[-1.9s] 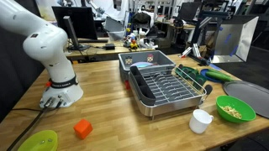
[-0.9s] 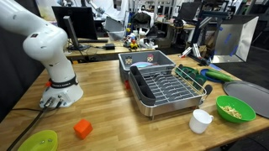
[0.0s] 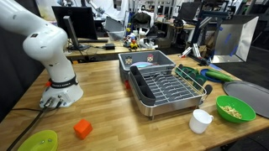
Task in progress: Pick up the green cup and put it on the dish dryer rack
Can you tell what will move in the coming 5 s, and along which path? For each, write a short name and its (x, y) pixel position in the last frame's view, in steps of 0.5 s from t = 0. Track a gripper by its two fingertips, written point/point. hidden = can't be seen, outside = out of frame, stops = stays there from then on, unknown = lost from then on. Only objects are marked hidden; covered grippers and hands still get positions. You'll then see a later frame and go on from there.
gripper: outside outside outside outside outside outside/(267, 60) outside/(267, 60) outside/(267, 59) outside/(260, 55) outside/(244, 58) (254, 61)/(231, 59)

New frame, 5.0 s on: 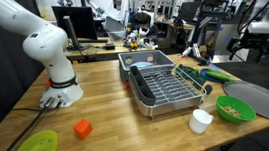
dark green cup: (200, 82) (200, 82) (200, 82) (200, 82) (200, 82) (200, 82) (200, 82) (200, 81) (201, 78) (205, 64) (195, 49)
gripper: (254, 61)/(231, 59) (254, 61)/(231, 59) (243, 58)/(223, 55) (223, 69)/(207, 65) (214, 76)/(200, 72) (214, 81)/(200, 76) (210, 85)/(202, 82) (206, 83)/(205, 83) (208, 79)/(207, 79) (212, 65)/(211, 65) (202, 49)/(202, 49)

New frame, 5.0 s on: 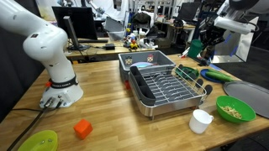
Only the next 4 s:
dark green cup: (195, 49) (189, 63) (187, 75) (191, 83) (191, 85) (192, 88) stops
gripper: (202, 49)/(202, 49) (190, 62)/(189, 62) (193, 76)/(193, 76) (196, 82)/(195, 82) (197, 85)/(197, 85) (198, 86)/(191, 86) (202, 83)/(191, 83) (207, 73)/(196, 72) (215, 65)/(204, 63)

